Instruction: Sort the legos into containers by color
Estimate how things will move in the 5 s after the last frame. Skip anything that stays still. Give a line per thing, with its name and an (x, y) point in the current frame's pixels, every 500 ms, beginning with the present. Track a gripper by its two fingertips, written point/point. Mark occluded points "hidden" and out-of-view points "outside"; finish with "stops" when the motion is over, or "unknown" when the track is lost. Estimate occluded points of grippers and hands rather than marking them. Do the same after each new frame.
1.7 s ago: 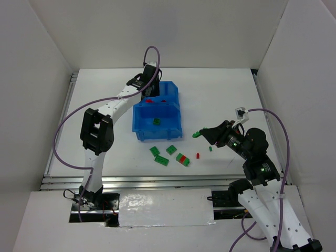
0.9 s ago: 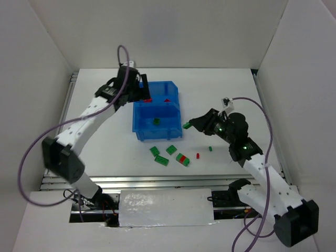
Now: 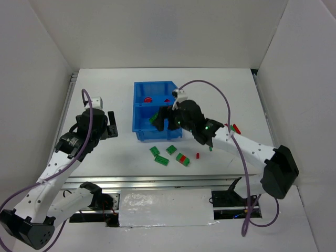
long green brick: (155, 118) (157, 119) (158, 120) (158, 120) hidden hidden hidden (165, 122) stops
square green brick: (155, 151) hidden hidden hidden (155, 124) (155, 125) (154, 125) (153, 126) hidden hidden (152, 126)
robot's left gripper: (93, 130)/(113, 127) (88, 129)/(108, 125) (89, 129)/(109, 125) (84, 129)/(104, 124) (81, 130)/(101, 124) (85, 129)/(105, 124) (86, 129)/(106, 124) stops
robot's right gripper: (152, 123)/(167, 120) (147, 154)/(160, 146) (149, 156)/(159, 150) (142, 163)/(147, 159) (148, 110)/(155, 109) (152, 118)/(166, 114) (156, 162)/(165, 150) (154, 166)/(161, 155) (149, 169)/(152, 164) (144, 107)/(150, 104) (146, 111)/(161, 105)

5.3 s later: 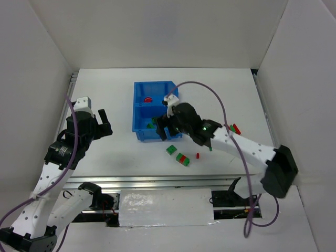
square green brick: (151, 126) (151, 126) (151, 126) (151, 126) hidden (149, 126) (143, 127) stops
square green brick: (172, 150) (172, 150) hidden hidden hidden (156, 125) hidden hidden hidden hidden hidden
robot's right gripper: (156, 132)/(170, 123) (164, 152)/(177, 143) (164, 153)/(174, 146) (155, 164)/(161, 158) (142, 118)/(151, 114) (148, 117)/(166, 112) (201, 131)/(215, 136) (204, 144)/(215, 150) (205, 147)/(213, 151) (209, 149)/(212, 150) (207, 149)/(208, 150)

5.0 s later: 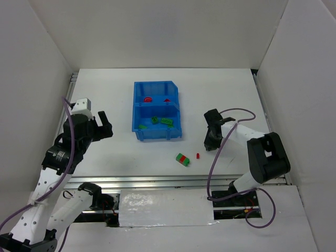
robot's right gripper: (207, 149)/(208, 150) (182, 122)/(183, 122) (155, 116)/(167, 117) (173, 133)/(190, 132) (199, 149)/(212, 152) (194, 153)/(204, 155) (199, 157)/(199, 157) (187, 129)/(188, 130) (168, 100)/(170, 100) (156, 92)/(157, 92) (155, 92)/(156, 92)

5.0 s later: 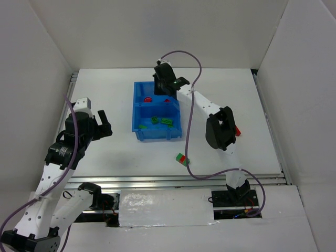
red-green-red lego stack: (232, 130) (232, 130) (232, 130) (232, 130) (232, 130) (232, 130) (229, 132) (226, 134) (222, 136) (219, 137) (219, 137)
robot's left gripper: (90, 129)/(109, 125) (90, 129)/(109, 125) (90, 128)/(110, 125) (97, 128)/(116, 126) (101, 129)/(120, 128) (102, 129)/(121, 128) (101, 129)/(120, 128) (100, 129)/(120, 128) stops
robot's right gripper: (155, 92)/(156, 92) (152, 91)/(157, 91) (151, 90)/(165, 90) (216, 115)/(232, 121) (221, 121)/(238, 125) (225, 121)/(241, 125) (222, 126)/(235, 129) (224, 130)/(232, 133) (222, 130)/(224, 131) (214, 119)/(225, 126) (209, 128)/(225, 132)

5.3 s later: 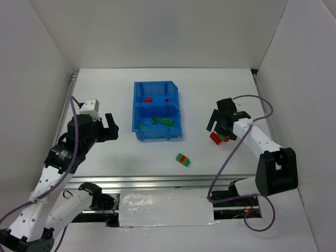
red-green-red lego stack: (219, 137) (219, 137) (222, 135) hidden (235, 131) (235, 130) (236, 130) (236, 130) (235, 127) (233, 116) (173, 136)
robot's left gripper: (98, 128)/(117, 127) (97, 128)/(117, 127) (97, 128)/(116, 127) (97, 128)/(116, 127) (97, 128)/(116, 127) (96, 128)/(116, 127) (98, 128)/(117, 127) (99, 129)/(118, 128) (99, 129)/(118, 128) (98, 129)/(118, 128) (128, 128)/(141, 134)
robot's right gripper: (211, 131)/(227, 137) (211, 131)/(224, 144) (216, 130)/(226, 144) (220, 132)/(229, 143) (219, 127)/(229, 138) (222, 114)/(233, 128) (244, 113)/(250, 130) (244, 117)/(241, 133) (238, 125)/(236, 134) (232, 114)/(233, 120) (167, 136)/(168, 134)

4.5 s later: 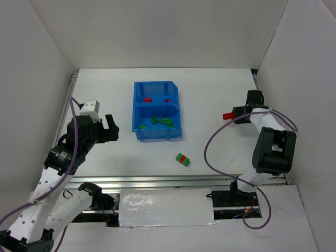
red-green-red lego stack: (233, 115) (172, 137) (169, 151) (166, 153) (163, 153) (162, 153) (162, 151) (162, 150) (160, 139) (161, 134) (162, 135)
robot's left gripper: (98, 129)/(118, 128) (128, 128)/(141, 134) (150, 144)/(154, 151) (155, 145)/(158, 153) (157, 149)/(158, 155) (157, 151)/(157, 155) (156, 149)/(157, 154) (155, 148)/(156, 152) (154, 139)/(156, 143) (153, 131)/(156, 135) (155, 133)/(156, 137)
robot's right gripper: (232, 113)/(233, 120) (167, 136)/(168, 134) (165, 153)/(164, 149) (160, 157)/(159, 153) (157, 155)/(156, 151) (158, 156)/(156, 152) (160, 160)/(156, 149) (157, 149)/(159, 138) (164, 144)/(166, 133) (166, 144)/(165, 132) (165, 139)/(164, 134)

